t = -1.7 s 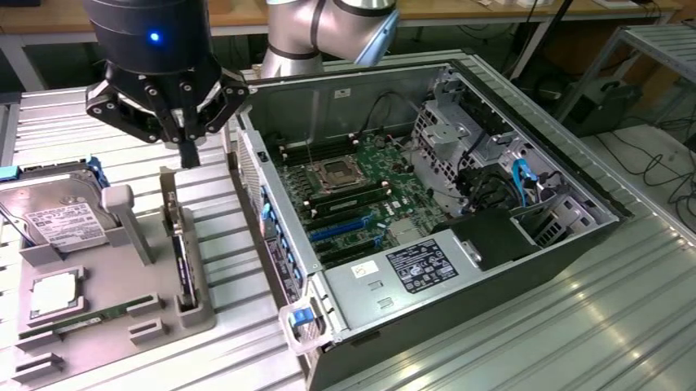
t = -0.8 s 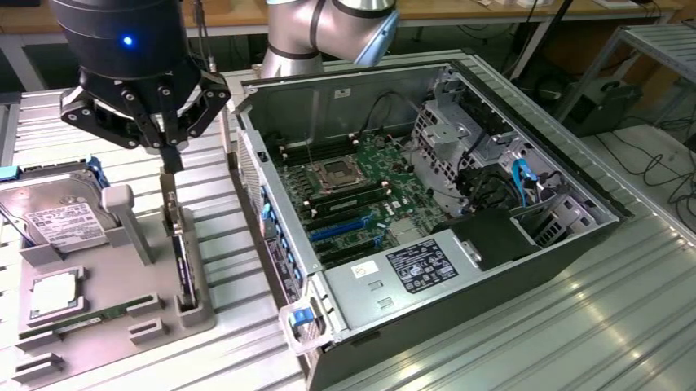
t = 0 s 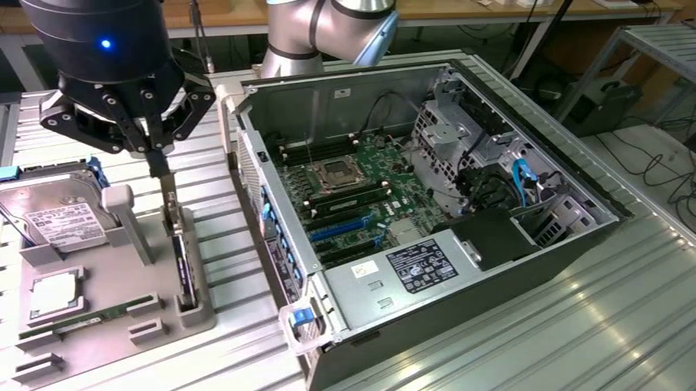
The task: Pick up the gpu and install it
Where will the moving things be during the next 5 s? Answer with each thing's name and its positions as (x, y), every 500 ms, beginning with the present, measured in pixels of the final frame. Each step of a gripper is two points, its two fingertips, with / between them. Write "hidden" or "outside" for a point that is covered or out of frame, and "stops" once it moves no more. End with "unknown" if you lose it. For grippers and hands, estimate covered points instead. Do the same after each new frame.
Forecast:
gripper: (163, 171)/(162, 171) (159, 172)/(158, 172) (159, 172)/(158, 172) (159, 172)/(158, 172) (166, 170)/(151, 174) (181, 165)/(134, 176) (185, 172)/(132, 184) (185, 178)/(133, 190) (186, 179)/(135, 191) (188, 185)/(138, 197) (189, 192)/(140, 204)

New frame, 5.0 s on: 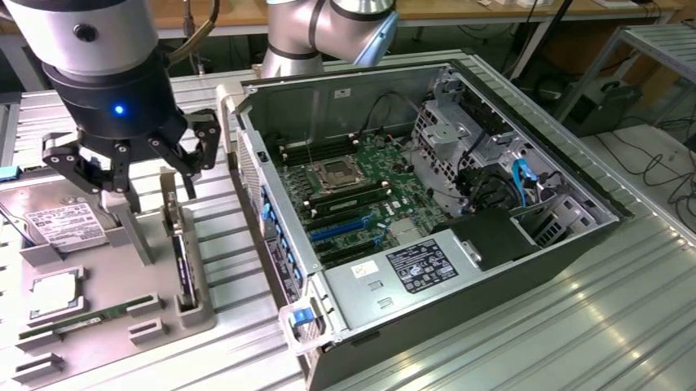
gripper: (189, 192)/(140, 204) (190, 200)/(141, 212) (191, 206)/(144, 218) (193, 212)/(146, 224) (194, 216)/(148, 228) (195, 219)/(150, 231) (196, 221)/(151, 233) (196, 224)/(152, 236) (197, 227)/(153, 239) stops

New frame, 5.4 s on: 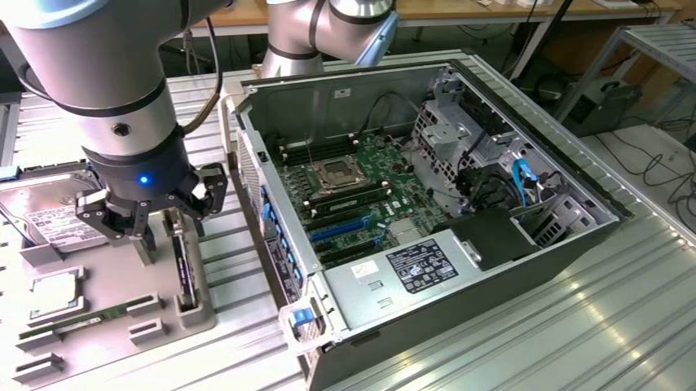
gripper: (199, 232)/(155, 244) (199, 234)/(156, 246) (200, 236)/(157, 248) (200, 237)/(157, 249) (200, 239)/(158, 251) (201, 241)/(159, 253) (201, 242)/(159, 255) (202, 244)/(160, 256) (202, 248)/(160, 260) (201, 252)/(159, 264) (202, 256)/(161, 268)

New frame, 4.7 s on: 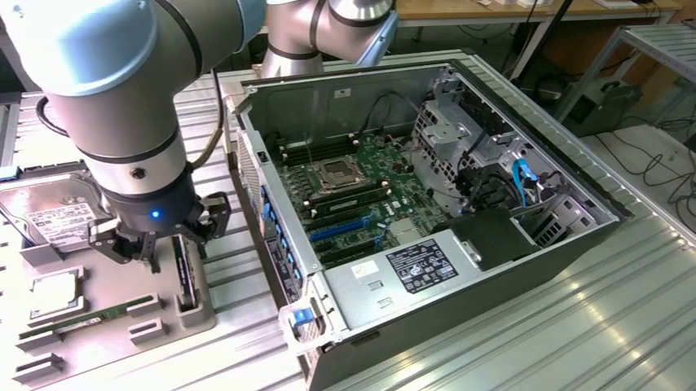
gripper: (201, 254)/(159, 266) (202, 257)/(161, 269) (202, 258)/(162, 269) (197, 260)/(168, 269) (197, 260)/(169, 268) (197, 259)/(169, 267) (197, 258)/(169, 267) (197, 259)/(169, 267) (192, 261)/(175, 266) stops

